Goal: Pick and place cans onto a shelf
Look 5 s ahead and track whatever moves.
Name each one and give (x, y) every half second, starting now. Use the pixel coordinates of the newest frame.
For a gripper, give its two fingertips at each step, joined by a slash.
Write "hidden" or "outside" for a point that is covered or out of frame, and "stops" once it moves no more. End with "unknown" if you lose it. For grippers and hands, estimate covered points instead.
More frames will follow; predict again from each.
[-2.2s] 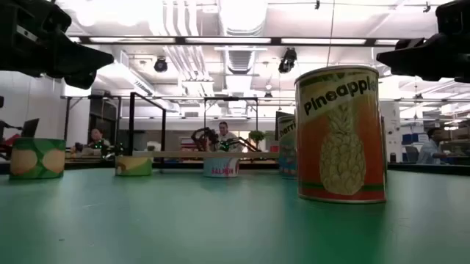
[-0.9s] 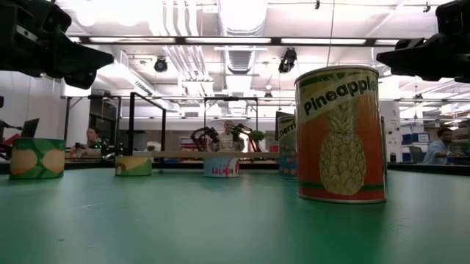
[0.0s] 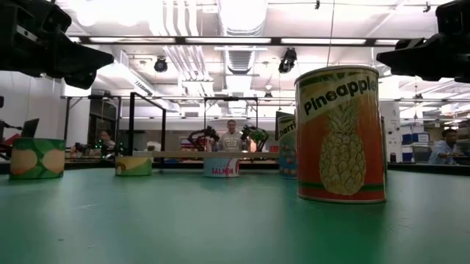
robot's left gripper: (112, 60)/(112, 60) (112, 60)/(112, 60) (110, 17)/(110, 17) outside outside (192, 35)/(192, 35) (201, 92)/(201, 92) (227, 122)/(229, 119) (224, 146)/(230, 148) (222, 150)/(228, 156) (221, 156)/(227, 160)
robot's right gripper: (385, 59)/(385, 59) (385, 59)/(385, 59) (384, 54)/(384, 55) (387, 15)/(387, 15) outside outside outside outside outside outside outside

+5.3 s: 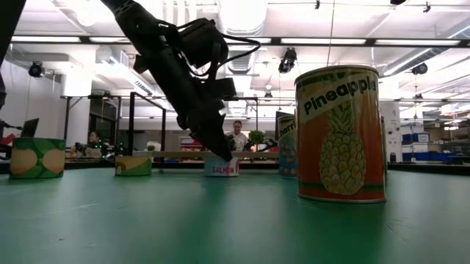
blue and pink salmon can: (222, 166) (223, 168) (223, 168) (223, 168) (219, 162) (206, 145) (189, 128) (188, 143) (187, 144) stops
robot's left gripper: (222, 157)/(228, 159) (225, 145)/(226, 144) (225, 150)/(229, 151) (224, 156)/(228, 159) (224, 165)/(228, 171) (212, 127)/(210, 128) (186, 136)/(194, 140) (187, 140)/(193, 146) (196, 113)/(199, 116) (192, 133)/(192, 133) (181, 140)/(181, 140)

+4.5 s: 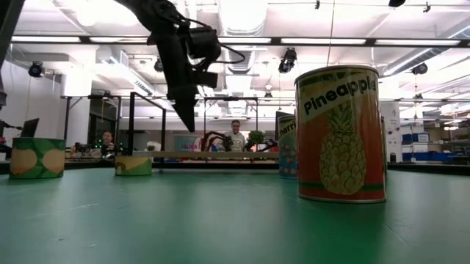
blue and pink salmon can: (187, 144) (185, 144) (179, 144) (176, 145) stops
robot's left gripper: (192, 131)/(192, 132) (182, 140)/(182, 140) (192, 128)/(192, 128) (178, 141)/(178, 141) (178, 140)/(178, 140) (176, 140)/(176, 140) (197, 107)/(197, 107) (144, 91)/(144, 90) (124, 136)/(135, 134) (124, 147)/(145, 149) (122, 153)/(144, 157)

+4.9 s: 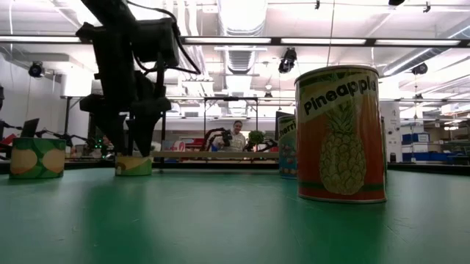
blue and pink salmon can: (174, 146) (174, 146) (174, 146) (174, 146) (174, 146) (174, 146) (173, 146) (172, 146) (172, 146) (166, 146) (164, 146)
short yellow and green can: (134, 166) (133, 166) (153, 149) (178, 122) (184, 127) (181, 139) (180, 141) (179, 144) (179, 144) (170, 144) (167, 144)
wooden shelf with black frame: (234, 142) (234, 142) (234, 142) (234, 142) (234, 142) (233, 142) (232, 142) (232, 142) (231, 142) (224, 142) (221, 142)
robot's left gripper: (123, 152)/(144, 156) (122, 163)/(143, 166) (138, 154)/(157, 152) (181, 103)/(198, 99) (173, 130)/(191, 131) (171, 136)/(189, 139) (170, 136)/(187, 140) (176, 129)/(196, 130) (183, 132)/(184, 132) (170, 140)/(170, 140) (175, 131)/(175, 131)

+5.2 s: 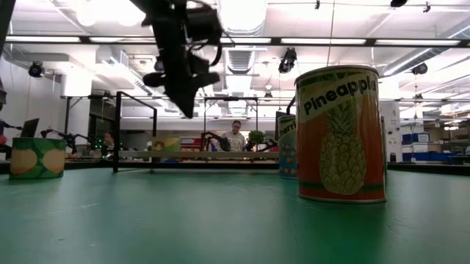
short yellow and green can: (167, 144) (167, 144) (167, 144) (160, 144) (154, 144) stops
robot's left gripper: (191, 116)/(191, 116) (192, 144)/(192, 144) (185, 149)/(185, 149) (166, 145)/(166, 145) (162, 140)/(162, 140) (174, 127)/(174, 128) (197, 105)/(197, 105) (193, 85)/(193, 85) (164, 122)/(164, 122) (158, 139)/(158, 139) (155, 140)/(155, 140)

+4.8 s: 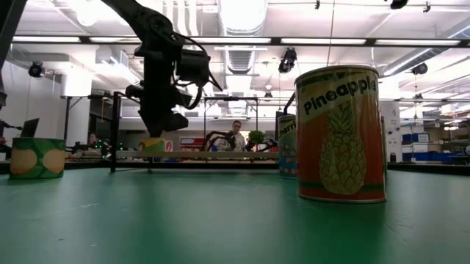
robot's left gripper: (155, 140)/(155, 140) (154, 137)/(154, 137) (150, 135)/(150, 135) (147, 139)/(147, 139) (146, 138)/(146, 138) (166, 102)/(166, 102) (192, 38)/(192, 38) (161, 37)/(161, 37) (154, 22)/(154, 22) stops
robot's right gripper: outside outside outside outside outside outside outside outside (294, 60)/(294, 61) (286, 83)/(287, 86) (305, 119)/(301, 117)

